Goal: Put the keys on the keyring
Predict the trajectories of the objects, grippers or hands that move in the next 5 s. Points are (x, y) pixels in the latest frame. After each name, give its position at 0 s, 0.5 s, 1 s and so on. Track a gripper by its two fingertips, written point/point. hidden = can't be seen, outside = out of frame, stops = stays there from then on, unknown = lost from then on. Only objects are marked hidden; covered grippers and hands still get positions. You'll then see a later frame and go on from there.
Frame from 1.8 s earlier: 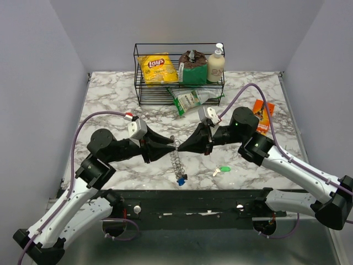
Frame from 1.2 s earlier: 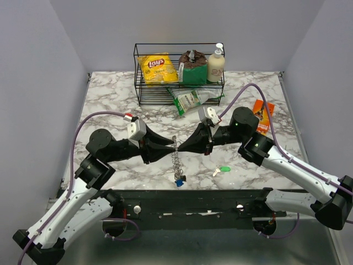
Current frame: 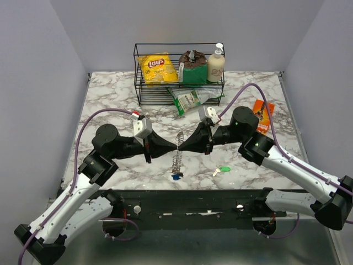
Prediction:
large metal keyring with small rings and tags: (178, 155) (172, 148) (164, 145) (163, 144) (168, 147) (180, 158) (188, 166) stops
robot's left gripper: (178, 146)/(178, 146) (173, 141)/(173, 141) (163, 137)/(163, 137) (159, 135)/(159, 135) (168, 133)/(168, 133) (184, 156)/(184, 156) (191, 157)/(191, 157) stops
robot's right gripper: (178, 148)/(178, 148) (178, 151)/(177, 135) (180, 148)/(184, 127) (181, 146)/(189, 129) (191, 138)/(205, 130) (213, 153)/(228, 152) (216, 158)/(226, 158) (218, 166)/(224, 167) (220, 166)/(223, 167) (221, 166)/(221, 166) (220, 163)/(220, 163)

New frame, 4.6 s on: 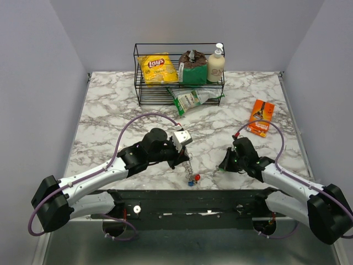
key with green tag: (222, 169) (219, 167) (212, 160) (205, 161) (203, 164) (198, 156) (194, 158) (192, 158) (190, 157) stops
robot's left gripper: (189, 159)/(189, 159) (189, 159)/(189, 159) (187, 157)/(187, 157) (185, 150)/(185, 150) (185, 151)/(185, 151) stops
robot's right gripper: (220, 166)/(220, 166) (220, 162)/(220, 162) (213, 154)/(213, 154) (206, 156)/(206, 156) (205, 159)/(205, 159) (200, 150)/(200, 150) (194, 154)/(194, 154) (193, 152)/(193, 152) (190, 152)/(190, 152) stops

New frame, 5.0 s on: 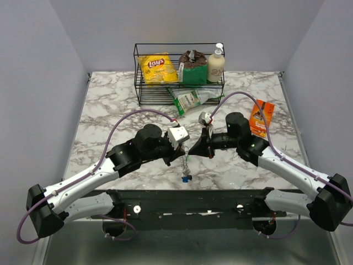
key with green tag: (188, 157) (188, 157) (186, 157) (186, 157) (187, 158) (188, 158) (191, 160) (192, 161) (193, 162) (194, 163) (196, 164)
robot's left gripper: (186, 153)/(186, 153) (185, 153)/(185, 153) (185, 154)/(185, 154) (184, 154)/(184, 154) (185, 154)/(185, 154) (186, 155)/(186, 155) (189, 157)/(189, 157) (190, 157)/(190, 157) (191, 157)/(191, 157) (191, 157)/(191, 157) (189, 147)/(191, 158)
robot's right gripper: (189, 152)/(189, 152) (188, 151)/(188, 151) (188, 151)/(188, 151) (187, 151)/(187, 151) (189, 156)/(193, 140) (193, 158)/(196, 140) (192, 162)/(190, 147) (192, 163)/(190, 153) (191, 159)/(191, 157) stops

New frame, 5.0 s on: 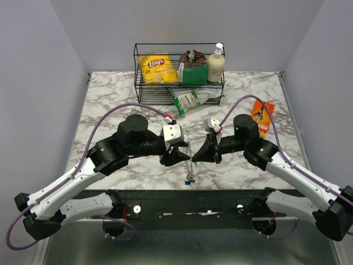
large metal keyring with small rings and tags: (189, 162) (191, 168) (193, 165) (193, 163) (189, 165) (188, 163) (185, 156) (186, 153) stops
key with green tag: (196, 163) (197, 166) (198, 167) (198, 165) (194, 161) (193, 158) (189, 152) (191, 149) stops
robot's left gripper: (189, 147)/(191, 158) (195, 159)/(195, 164) (196, 161)/(196, 161) (196, 158)/(196, 158) (193, 158)/(193, 158) (191, 153)/(191, 153) (186, 149)/(186, 149) (186, 145)/(186, 145) stops
robot's right gripper: (192, 159)/(192, 159) (194, 161)/(194, 161) (195, 161)/(195, 161) (195, 160)/(195, 160) (195, 162)/(195, 151) (198, 156)/(201, 142) (195, 153)/(198, 139) (194, 152)/(194, 139) (192, 147)/(192, 139) (190, 143)/(191, 139) (191, 140)/(191, 140)

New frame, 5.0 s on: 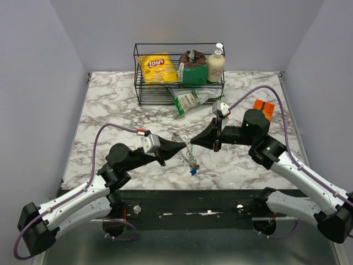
large metal keyring with small rings and tags: (184, 152) (184, 153) (183, 153) (185, 154) (184, 154) (187, 157) (189, 158) (189, 160) (189, 160) (190, 160) (190, 162)
key with green tag: (191, 148) (190, 148) (189, 148) (189, 148) (189, 148) (192, 152) (194, 154) (194, 155) (194, 156) stops
robot's left gripper: (186, 144)/(186, 144) (187, 145)/(187, 145) (187, 145)/(187, 145) (187, 146)/(187, 146) (187, 146)/(187, 146) (190, 149)/(190, 149) (191, 151)/(191, 151) (192, 152)/(192, 152) (191, 151)/(191, 151) (191, 136)/(193, 146) (193, 141)/(195, 152)
robot's right gripper: (191, 140)/(191, 140) (190, 141)/(190, 141) (189, 142)/(190, 140) (192, 146)/(193, 138) (193, 148)/(194, 139) (196, 161)/(194, 147) (194, 159)/(192, 146) (192, 154)/(191, 149) (191, 151)/(191, 151) stops

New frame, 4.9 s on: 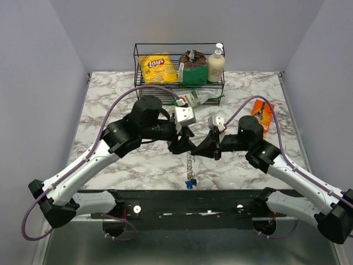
large metal keyring with small rings and tags: (190, 163) (191, 161) (192, 159) (192, 159) (192, 160) (190, 157) (189, 154) (191, 154) (192, 157) stops
key with green tag: (194, 158) (195, 158) (196, 158) (196, 158) (196, 158) (195, 152) (194, 150) (194, 150) (195, 152) stops
robot's left gripper: (195, 137)/(197, 148) (192, 146)/(194, 154) (193, 148)/(194, 154) (192, 152)/(193, 154) (193, 153)/(193, 153) (190, 150)/(190, 150) (189, 146)/(189, 146) (192, 146)/(192, 146) (193, 152)/(193, 152) stops
robot's right gripper: (191, 152)/(191, 152) (192, 153)/(192, 153) (193, 153)/(193, 153) (193, 152)/(193, 152) (194, 153)/(194, 153) (193, 155)/(193, 147) (196, 154)/(199, 136) (198, 148)/(201, 134) (201, 154)/(201, 141) (198, 156)/(196, 145) (197, 152)/(197, 148)

